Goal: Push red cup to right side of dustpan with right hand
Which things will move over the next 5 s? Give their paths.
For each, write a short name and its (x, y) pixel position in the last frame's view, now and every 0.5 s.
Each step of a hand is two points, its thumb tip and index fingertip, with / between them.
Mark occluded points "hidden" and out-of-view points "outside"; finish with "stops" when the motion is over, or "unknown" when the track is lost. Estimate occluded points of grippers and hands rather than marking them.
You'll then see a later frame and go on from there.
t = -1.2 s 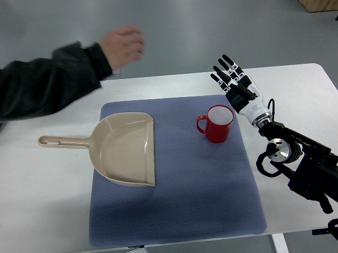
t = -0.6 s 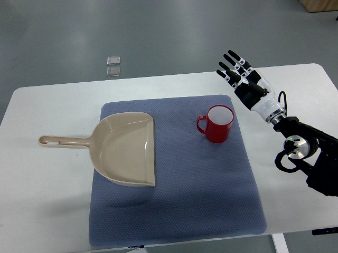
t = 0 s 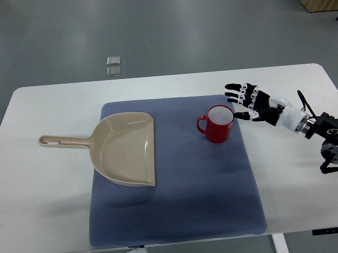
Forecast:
red cup: (217, 124) (217, 124) (217, 124) (216, 125) (215, 126) (213, 127) (207, 128) (196, 131) (183, 134) (176, 136) (172, 137)
right robot hand: (234, 115)/(226, 86) (229, 127)/(221, 98) (224, 127)/(218, 98) (216, 130)/(211, 101) (211, 133)/(207, 104) (207, 134)/(203, 106) (198, 136)/(196, 107) (186, 139)/(184, 110) (173, 141)/(172, 112) (166, 142)/(164, 113) (161, 141)/(159, 111)

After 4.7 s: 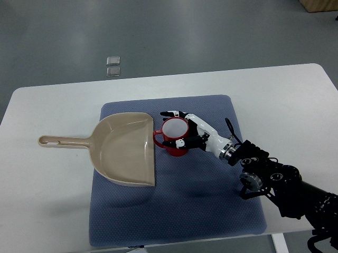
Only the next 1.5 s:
right robot hand: (163, 143)/(161, 113) (160, 140)/(158, 110) (157, 137)/(154, 106) (155, 135)/(153, 104)

